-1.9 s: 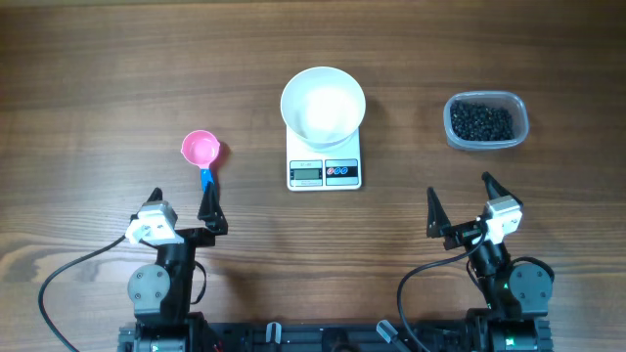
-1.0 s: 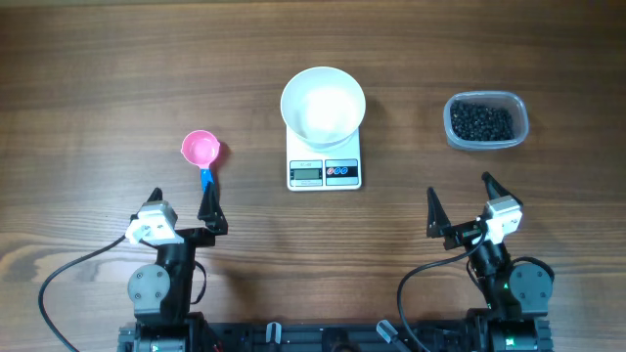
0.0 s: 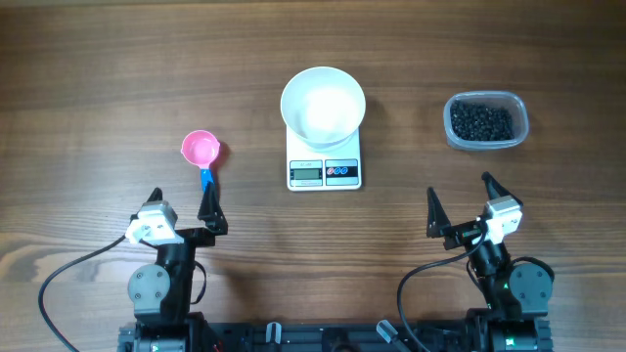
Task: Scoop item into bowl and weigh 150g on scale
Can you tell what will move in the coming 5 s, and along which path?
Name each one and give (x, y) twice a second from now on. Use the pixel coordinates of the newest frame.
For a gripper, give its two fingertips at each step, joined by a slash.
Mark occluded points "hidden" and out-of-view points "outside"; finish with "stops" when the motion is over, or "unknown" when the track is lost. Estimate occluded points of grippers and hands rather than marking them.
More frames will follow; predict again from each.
robot's left gripper: (161, 189)/(209, 184) (160, 189)/(209, 184) (126, 172)/(190, 181) (121, 110)/(184, 104) (193, 104)/(211, 98) (186, 122)/(186, 122) (189, 133)/(191, 132) (182, 144)/(203, 134) (170, 150)/(216, 128) (169, 146)/(215, 124) (169, 145)/(215, 123)

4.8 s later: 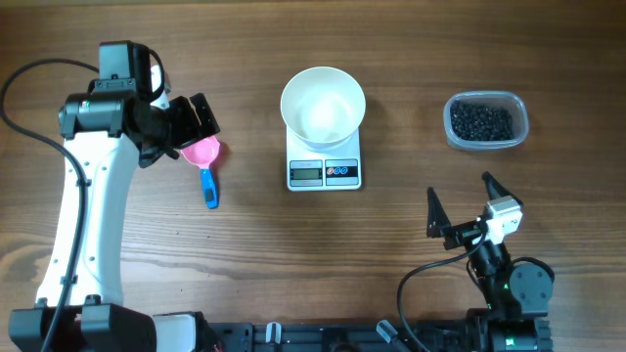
pink scoop with blue handle: (202, 165) (202, 165) (202, 165) (202, 165) (202, 165) (202, 165) (202, 165) (200, 158) (197, 147) (198, 144) (206, 156)
robot's left gripper: (169, 146)/(215, 123) (169, 144)/(215, 122) (188, 189)/(229, 170) (193, 182)/(223, 171) (203, 178)/(223, 173) (201, 177)/(217, 173) (202, 174)/(216, 171) (204, 174)/(214, 171) (206, 172)/(212, 170) (186, 131)/(192, 129) (219, 166)/(222, 165)

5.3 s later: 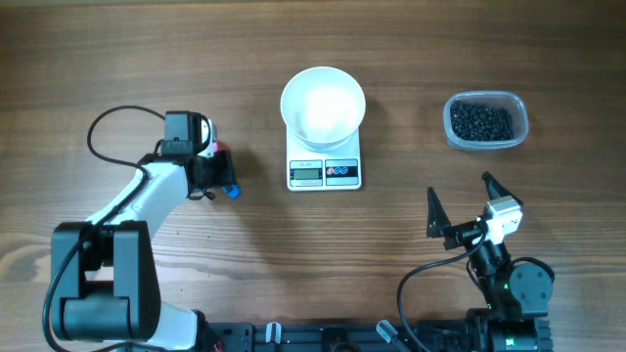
pink scoop with blue handle: (210, 162) (208, 161) (213, 160) (214, 161) (211, 162) (207, 161) (203, 161) (201, 146) (204, 165) (206, 160) (203, 142)
robot's left gripper: (212, 175)/(233, 171) (197, 169)/(216, 163) (208, 171)/(229, 166) (202, 177)/(217, 173) (207, 173)/(218, 170) (206, 174)/(217, 171) (204, 175)/(213, 172) (201, 159)/(210, 156) (206, 180)/(216, 176) (212, 176)/(220, 173) (207, 154)/(214, 151)

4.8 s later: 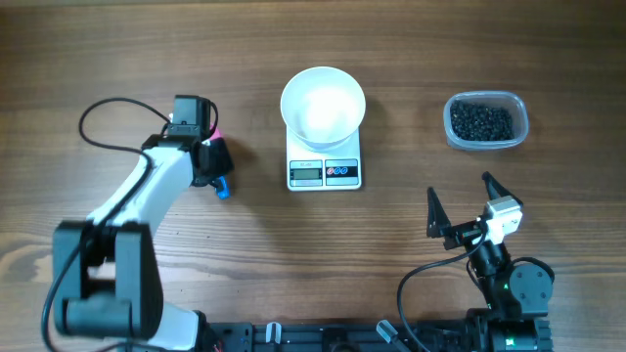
pink scoop with blue handle: (207, 156) (199, 126) (195, 121) (195, 120) (196, 121) (196, 123) (201, 123) (209, 123) (218, 117) (226, 108) (228, 106)
robot's left gripper: (212, 168)/(219, 166) (200, 136)/(207, 133) (198, 133)/(206, 130) (198, 133)/(206, 129) (200, 136)/(208, 133) (200, 136)/(208, 133) (200, 136)/(208, 133) (203, 136)/(211, 132) (231, 132)/(236, 129) (240, 116)/(242, 113) (248, 119)/(248, 113)
robot's right gripper: (431, 189)/(482, 174) (431, 189)/(482, 174) (431, 189)/(482, 174) (431, 189)/(482, 174) (432, 188)/(484, 174) (432, 188)/(484, 174) (432, 188)/(484, 174) (433, 187)/(482, 175) (439, 178)/(483, 167) (407, 108)/(436, 98) (330, 146)/(355, 135)

